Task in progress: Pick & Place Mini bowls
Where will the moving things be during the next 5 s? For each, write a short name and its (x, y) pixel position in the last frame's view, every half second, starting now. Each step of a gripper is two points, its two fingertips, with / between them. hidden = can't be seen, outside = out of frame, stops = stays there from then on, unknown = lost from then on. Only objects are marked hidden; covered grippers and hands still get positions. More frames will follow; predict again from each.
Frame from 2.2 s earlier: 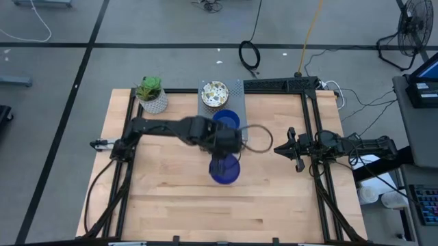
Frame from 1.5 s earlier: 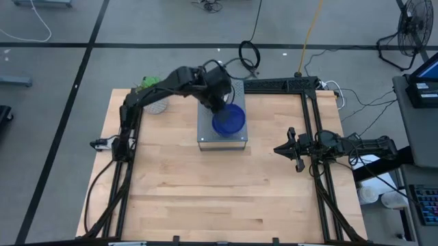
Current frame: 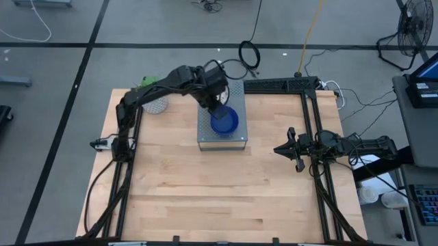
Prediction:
robot's left gripper: (215, 106)/(219, 110) (217, 108)/(219, 112) (231, 111)/(231, 111) (233, 113)/(233, 114) (228, 113)/(228, 114) (229, 112)/(229, 112) (189, 108)/(189, 110) (127, 117)/(126, 119) (147, 118)/(147, 120) (161, 143)/(161, 145) (171, 153)/(170, 154)

